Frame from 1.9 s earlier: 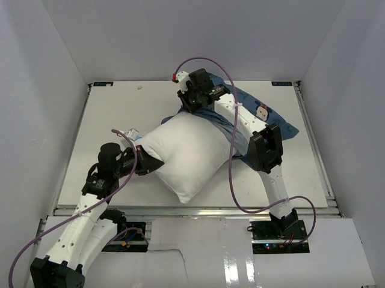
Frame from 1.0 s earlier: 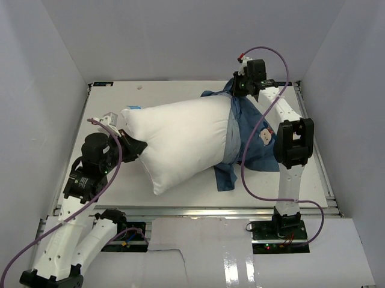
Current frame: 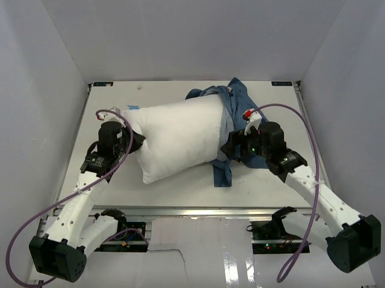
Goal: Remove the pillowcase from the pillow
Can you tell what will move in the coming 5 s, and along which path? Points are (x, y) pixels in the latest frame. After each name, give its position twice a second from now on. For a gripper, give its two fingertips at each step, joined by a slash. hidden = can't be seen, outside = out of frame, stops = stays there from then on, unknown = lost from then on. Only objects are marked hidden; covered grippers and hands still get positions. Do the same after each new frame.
white pillow: (179, 135) (180, 134) (185, 124) (189, 121) (186, 131) (188, 136) (189, 138) (185, 139) (184, 139) (184, 139) (179, 135)
blue cartoon-print pillowcase: (244, 131) (247, 131) (250, 127) (252, 125) (250, 127) (252, 128) (251, 129) (247, 129) stops
robot's left gripper: (144, 137)/(144, 137) (145, 134)/(145, 134) (145, 118)/(145, 118) (144, 110)/(144, 110) (142, 130)/(142, 130) (148, 140)/(148, 140) (149, 143)/(149, 143) (144, 140)/(144, 140) (144, 141)/(144, 141) (144, 141)/(144, 141) (137, 132)/(137, 132)
robot's right gripper: (221, 147)/(236, 140) (220, 170)/(236, 164) (246, 154)/(246, 154) (268, 151)/(268, 151) (257, 138)/(268, 140) (242, 103)/(253, 101) (211, 90)/(221, 86) (223, 84)/(223, 84) (214, 82)/(228, 78) (210, 95)/(220, 90) (226, 91)/(226, 91)

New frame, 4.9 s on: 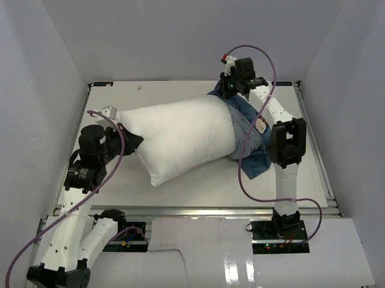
white pillow: (181, 136) (171, 133) (168, 132) (169, 130) (170, 130) (176, 127) (182, 118) (174, 116) (169, 120) (168, 120) (165, 115)
blue cartoon-print pillowcase: (245, 129) (240, 136) (239, 137) (240, 137) (239, 136) (242, 133) (243, 131) (238, 132) (235, 133) (235, 133) (240, 134)
robot's left gripper: (141, 137)/(141, 137) (127, 131)/(127, 131) (122, 129)/(122, 129) (125, 125)/(125, 125) (127, 125)/(127, 125) (130, 124)/(130, 124) (130, 107)/(130, 107) (123, 104)/(123, 104) (112, 114)/(112, 114) (112, 112)/(112, 112) (113, 103)/(113, 103)
robot's right gripper: (219, 93)/(219, 93) (232, 94)/(232, 94) (235, 97)/(250, 98) (238, 101)/(254, 99) (221, 152)/(237, 144) (232, 147)/(232, 147) (258, 142)/(258, 142) (261, 144)/(261, 144) (256, 137)/(268, 139) (252, 152)/(266, 157) (266, 148)/(266, 148)

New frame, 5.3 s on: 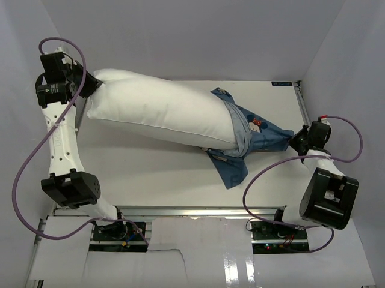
white pillow: (161, 111) (157, 112) (134, 124) (158, 135) (168, 139) (162, 139) (129, 130) (128, 131) (143, 137) stops
blue cartoon-print pillowcase: (245, 136) (248, 134) (244, 138) (256, 136) (268, 133) (269, 132) (259, 129) (260, 129) (260, 130) (251, 136) (252, 137)
robot's left gripper: (101, 83)/(101, 83) (94, 86)/(94, 86) (74, 82)/(74, 82) (109, 115)/(109, 115) (102, 101)/(119, 92) (159, 130)/(176, 129) (126, 111)/(126, 111) (134, 113)/(134, 113) (132, 117)/(132, 117) (133, 111)/(133, 111) (137, 101)/(150, 93)
robot's right gripper: (290, 139)/(290, 139) (301, 136)/(301, 136) (312, 132)/(312, 132) (255, 120)/(272, 124) (241, 124)/(258, 125) (243, 126)/(260, 127) (244, 128)/(262, 129) (241, 124)/(258, 126) (234, 124)/(245, 132) (225, 133)/(236, 139) (239, 117)/(256, 119)

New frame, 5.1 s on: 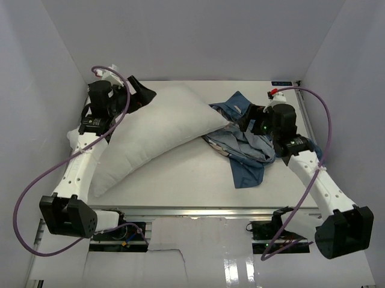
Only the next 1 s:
robot's left gripper: (141, 100)/(156, 94) (174, 130)/(189, 136) (173, 135)/(187, 143)
robot's right gripper: (238, 120)/(255, 122) (232, 137)/(251, 133) (234, 139)/(253, 135)

